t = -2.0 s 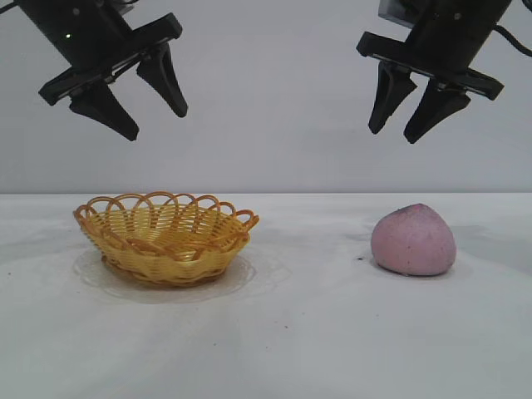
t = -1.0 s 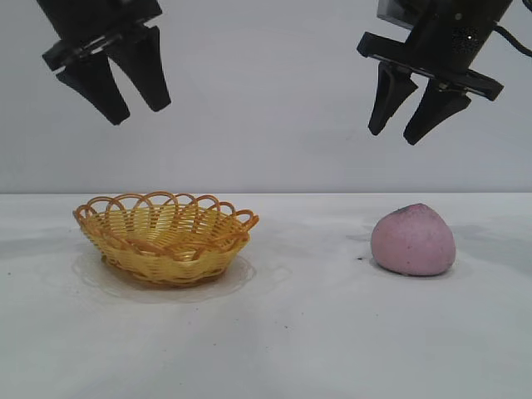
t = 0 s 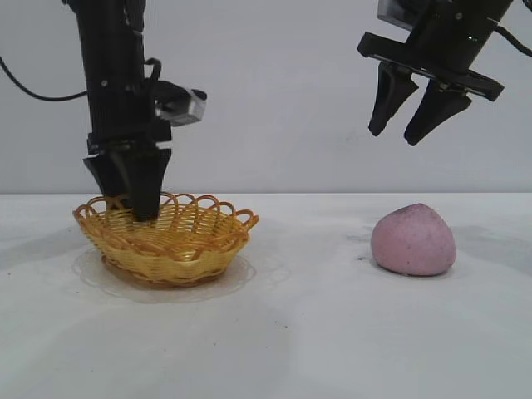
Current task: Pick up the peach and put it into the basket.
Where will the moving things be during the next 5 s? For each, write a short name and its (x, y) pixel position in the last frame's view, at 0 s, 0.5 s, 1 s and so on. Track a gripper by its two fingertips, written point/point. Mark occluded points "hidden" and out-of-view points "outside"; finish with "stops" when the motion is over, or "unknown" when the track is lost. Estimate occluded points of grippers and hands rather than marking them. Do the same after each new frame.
yellow wicker basket: (165, 239) (185, 229) (191, 206) (233, 211) (256, 227) (260, 235) stops
robot's left gripper: (129, 223)/(145, 225) (133, 224)/(136, 224) (131, 156)/(131, 156) (159, 210)/(159, 210) (179, 227)/(179, 227) (183, 235)/(183, 235) (153, 241)/(185, 229) (78, 172)/(109, 172) outside/(18, 171) outside outside

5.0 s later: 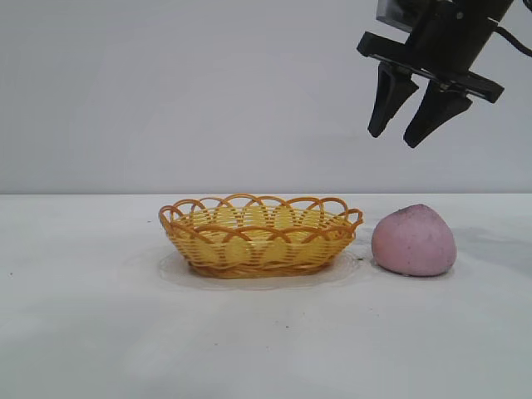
pink peach: (413, 241) (413, 241) (413, 241) (413, 241) (413, 241) (413, 241) (413, 241) (413, 241) (414, 241) (417, 242) (408, 182)
robot's right gripper: (375, 140)/(399, 148) (375, 140)/(399, 148) (375, 142)/(399, 150) (376, 143)/(400, 151) (376, 144)/(400, 151) (380, 148)/(404, 155) (402, 129)/(426, 137) (429, 114)/(461, 125) (396, 159)/(429, 164) (413, 235)/(431, 236) (423, 197)/(423, 197)

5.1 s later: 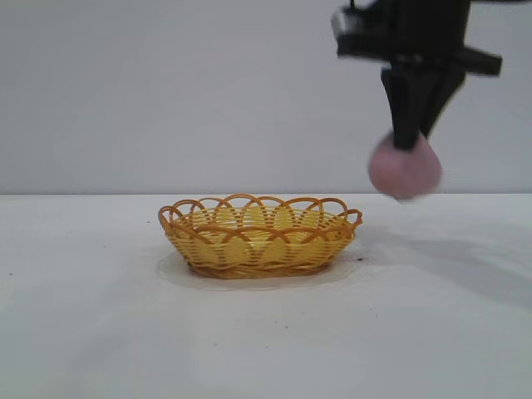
pink peach: (405, 164) (297, 117) (275, 186) (269, 225) stops
robot's right gripper: (406, 155)/(406, 155) (294, 105)/(294, 105) (267, 179)/(272, 180) (257, 177)/(277, 181) (343, 135)/(361, 138) (458, 135)/(495, 137) (508, 91)/outside outside outside stops

